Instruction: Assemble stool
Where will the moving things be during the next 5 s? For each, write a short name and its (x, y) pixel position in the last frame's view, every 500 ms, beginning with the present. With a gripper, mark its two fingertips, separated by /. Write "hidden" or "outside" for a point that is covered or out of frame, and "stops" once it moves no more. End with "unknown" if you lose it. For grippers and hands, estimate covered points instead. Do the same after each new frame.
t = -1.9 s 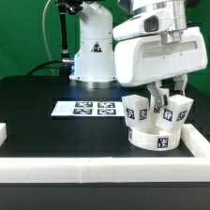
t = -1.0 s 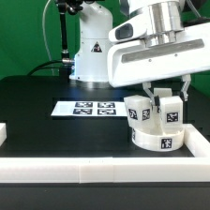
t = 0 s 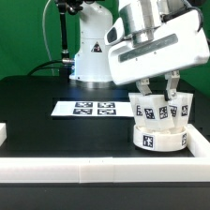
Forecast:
white stool leg: (157, 113) (155, 114) (153, 116) (151, 117) (151, 117) (151, 117) (151, 117) (150, 117) (150, 117) (150, 117) (152, 119)
gripper: (153, 102)/(168, 100) (146, 100)/(173, 95) (145, 95)/(177, 88) (148, 91)/(186, 84) (153, 95)/(184, 88) (159, 97)/(181, 90) (169, 101)/(172, 94) (169, 104)/(161, 98) (166, 108)/(152, 101) (165, 109)/(152, 102) (161, 107)/(154, 104)

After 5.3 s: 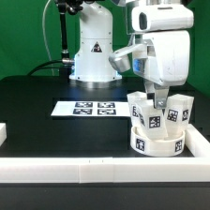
round white stool seat: (158, 141) (160, 140) (160, 140) (160, 140) (160, 139) (160, 140) (161, 140) (162, 142) stops
white stool leg: (151, 120) (155, 119) (156, 119) (160, 119) (171, 119) (174, 120) (178, 121) (183, 122) stops
white stool leg: (140, 111) (142, 111) (142, 111) (141, 111) (140, 113) (140, 113) (141, 114) (142, 117) stops
white stool leg: (178, 114) (180, 114) (180, 114) (180, 113) (173, 110) (171, 110) (169, 110) (165, 111) (164, 112) stops
gripper: (159, 107)/(153, 103) (160, 107)/(161, 103) (156, 107)/(165, 103) (154, 106)/(170, 103) (164, 106)/(183, 103) (167, 105)/(185, 103) (169, 105)/(183, 104) (177, 104)/(185, 104) (181, 103)/(186, 104) (178, 100)/(195, 102) (173, 101)/(207, 98)

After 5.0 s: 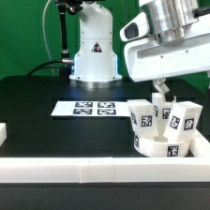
gripper: (173, 101)/(207, 98) (175, 104)/outside (178, 104)/(208, 93) (181, 105)/(202, 93) (189, 105)/(190, 96) (191, 107)/(178, 99) (193, 111)/(170, 104) (192, 117)/(170, 109) (185, 115)/(174, 111) (180, 115)/(176, 110) (175, 116)/(177, 110)

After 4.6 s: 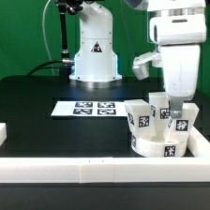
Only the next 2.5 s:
white stool leg: (181, 123) (180, 124) (178, 124) (175, 125) (172, 126) (168, 127)
white stool leg: (160, 112) (160, 112) (165, 109) (169, 109) (173, 111) (177, 114)
gripper: (178, 116)/(175, 110) (174, 116)/(178, 110) (167, 115)/(181, 109) (163, 115)/(182, 111) (156, 114)/(177, 112) (147, 98)/(186, 93)

